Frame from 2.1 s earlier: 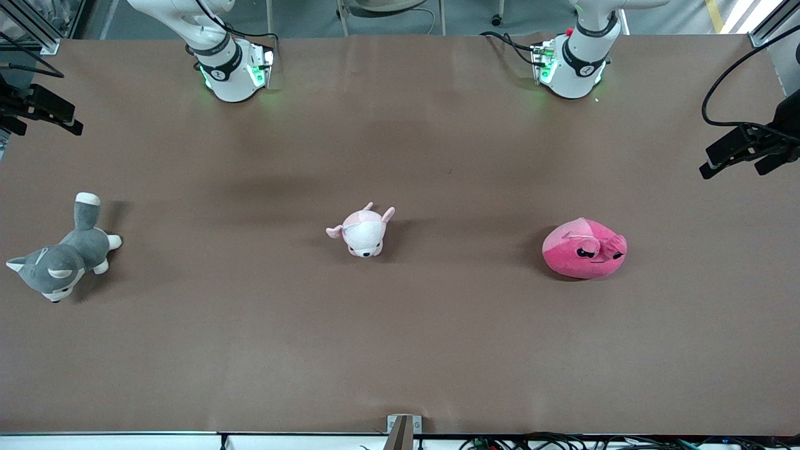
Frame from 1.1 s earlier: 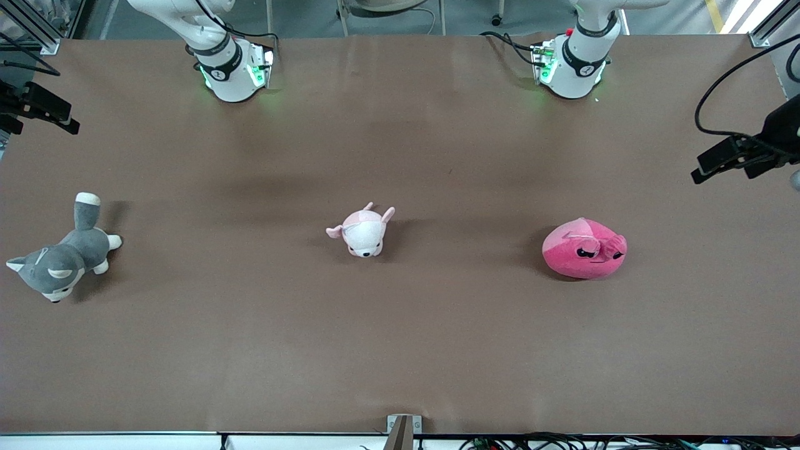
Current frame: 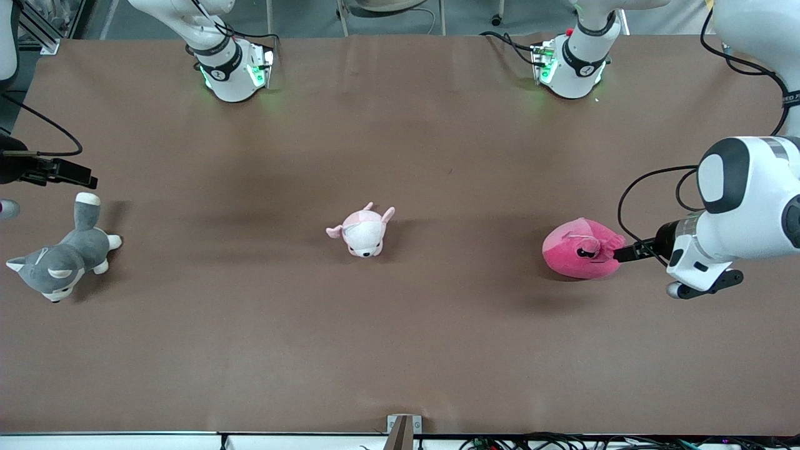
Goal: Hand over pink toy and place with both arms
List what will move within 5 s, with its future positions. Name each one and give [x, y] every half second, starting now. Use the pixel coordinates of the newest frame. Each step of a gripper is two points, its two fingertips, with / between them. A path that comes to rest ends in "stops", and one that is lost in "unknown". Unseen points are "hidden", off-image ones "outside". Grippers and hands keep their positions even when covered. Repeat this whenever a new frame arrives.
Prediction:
bright pink plush toy: [584, 249] [584, 249] [585, 249] [567, 238] [549, 226] [494, 192] [419, 153] [386, 152] [385, 156] [384, 160] [378, 162]
robot's left gripper: [618, 255]/[654, 244] [607, 253]/[641, 242] [607, 254]/[626, 247] [608, 251]/[612, 249] [600, 229]/[605, 227] [514, 177]/[520, 175] [421, 127]/[427, 126] [389, 143]/[394, 142] stops
robot's right gripper: [47, 181]/[93, 183] [55, 178]/[100, 187] [98, 172]/[137, 193] [150, 168]/[180, 198] [239, 174]/[261, 208] [304, 163]/[315, 202] [357, 137]/[367, 177] [359, 125]/[370, 164] [350, 123]/[362, 163] [353, 130]/[363, 158] [357, 142]/[359, 148]

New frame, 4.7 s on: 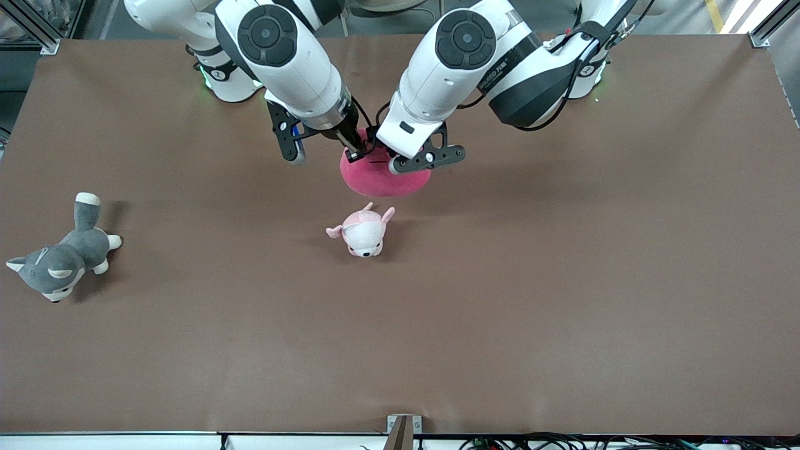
bright pink plush toy: [385, 161] [370, 164] [294, 179] [233, 199] [213, 210] [211, 218] stops
robot's left gripper: [388, 147]/[393, 146] [387, 147]/[393, 146] [385, 152]/[422, 145] [529, 133]/[579, 129] [660, 143]/[711, 140] [677, 145]/[729, 144] [676, 137]/[730, 134] [682, 138]/[736, 134] [692, 146]/[745, 143] [693, 149]/[746, 146] [699, 150]/[752, 147]
robot's right gripper: [357, 138]/[361, 151] [352, 141]/[354, 147] [269, 154]/[272, 159] [190, 186]/[193, 191] [182, 197]/[184, 200] [173, 203]/[184, 215] [108, 222]/[142, 234] [55, 213]/[99, 217] [37, 209]/[85, 212] [41, 184]/[89, 186] [50, 166]/[100, 169]

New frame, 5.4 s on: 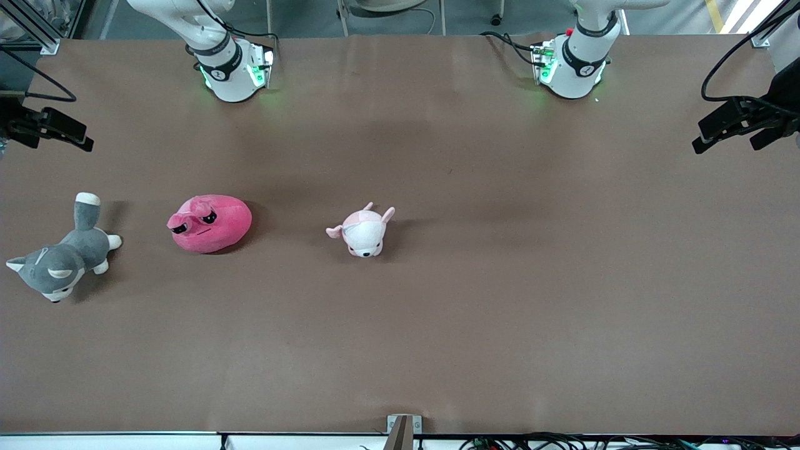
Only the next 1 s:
robot's right gripper: [39, 143]/[89, 146] [21, 124]/[73, 128] [27, 126]/[78, 129]

